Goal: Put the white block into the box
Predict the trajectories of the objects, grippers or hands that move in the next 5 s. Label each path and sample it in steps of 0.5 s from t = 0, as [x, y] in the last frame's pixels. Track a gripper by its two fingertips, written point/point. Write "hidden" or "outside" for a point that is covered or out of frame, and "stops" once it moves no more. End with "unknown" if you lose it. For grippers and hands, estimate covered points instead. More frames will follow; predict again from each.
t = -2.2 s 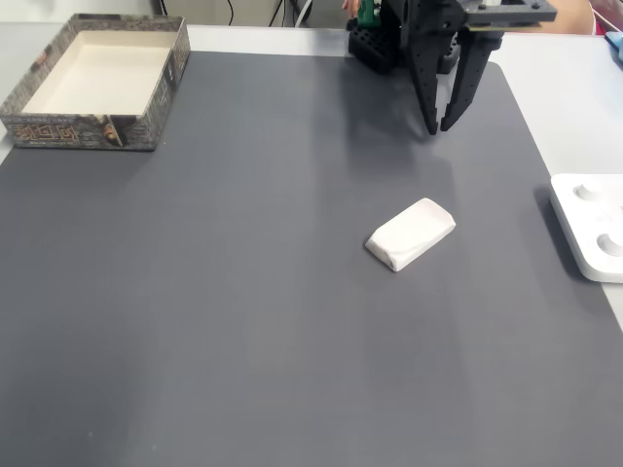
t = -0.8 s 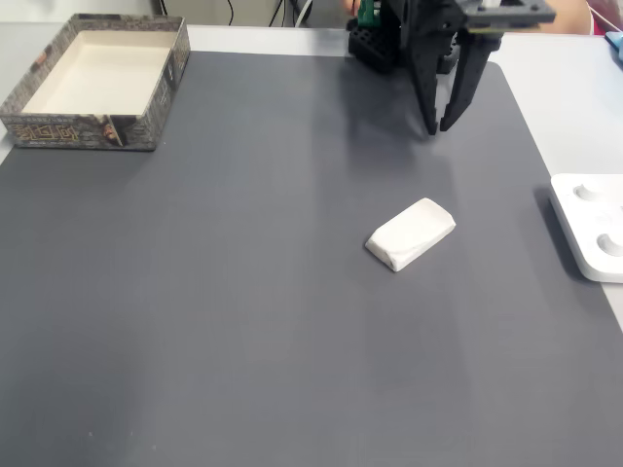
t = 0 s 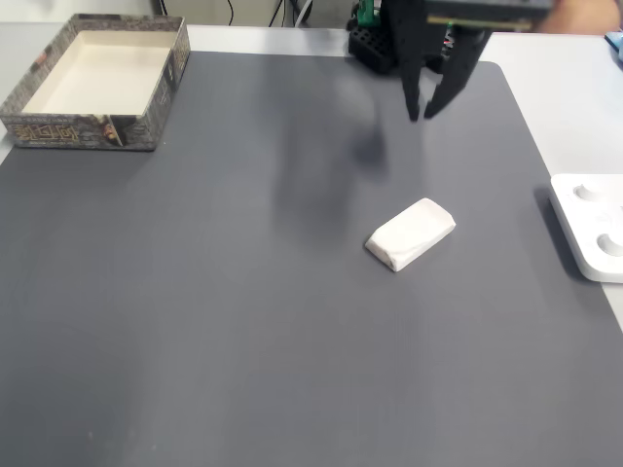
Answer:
black robot gripper: [414, 121]/[427, 118] [402, 164]/[416, 163] [411, 198]/[425, 197] [414, 203]/[428, 204] [411, 201]/[424, 203] [407, 199]/[418, 203] [402, 197]/[419, 210] [393, 197]/[431, 226] [386, 199]/[440, 240] [385, 206]/[441, 247] [385, 213]/[443, 254]

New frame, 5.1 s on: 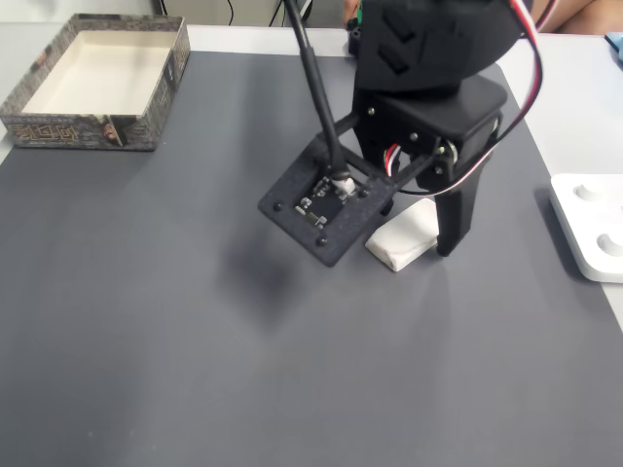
white block: [411, 233] [411, 233] [411, 233] [405, 214] [399, 194] [363, 147] [297, 90] [220, 48] [139, 24] [103, 21] [97, 34]
black robot gripper: [385, 214]/[443, 255] [386, 218]/[446, 259] [386, 223]/[431, 257] [382, 203]/[423, 235] [377, 182]/[414, 212] [341, 132]/[375, 161] [276, 74]/[304, 102] [202, 36]/[223, 61] [120, 14]/[138, 35] [83, 13]/[107, 32] [76, 24]/[112, 43]

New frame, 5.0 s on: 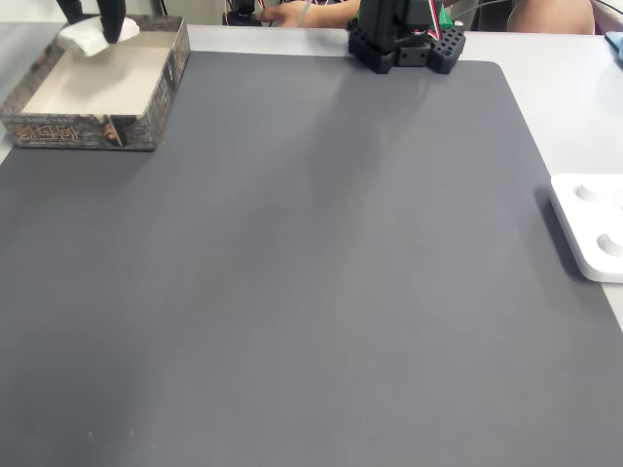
white block: [97, 34] [94, 50] [92, 65] [89, 81] [93, 95] stops
black robot gripper: [76, 24]/[112, 43] [73, 42]/[112, 56] [71, 60]/[111, 70] [68, 78]/[111, 84] [70, 86]/[123, 90] [71, 87]/[133, 90] [68, 36]/[136, 47] [117, 26]/[181, 42] outside outside [446, 101]/[458, 97]

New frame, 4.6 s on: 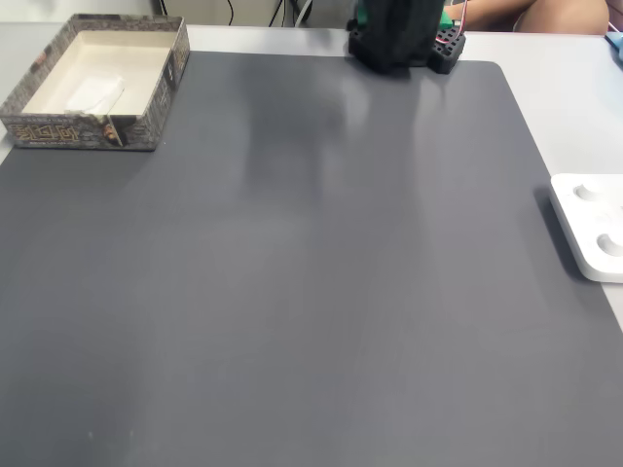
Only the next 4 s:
black robot gripper: outside [446, 101]/[458, 97] [441, 117]/[453, 112] [422, 133]/[432, 130] [422, 134]/[432, 130] [422, 134]/[432, 130] [429, 134]/[441, 130] stops

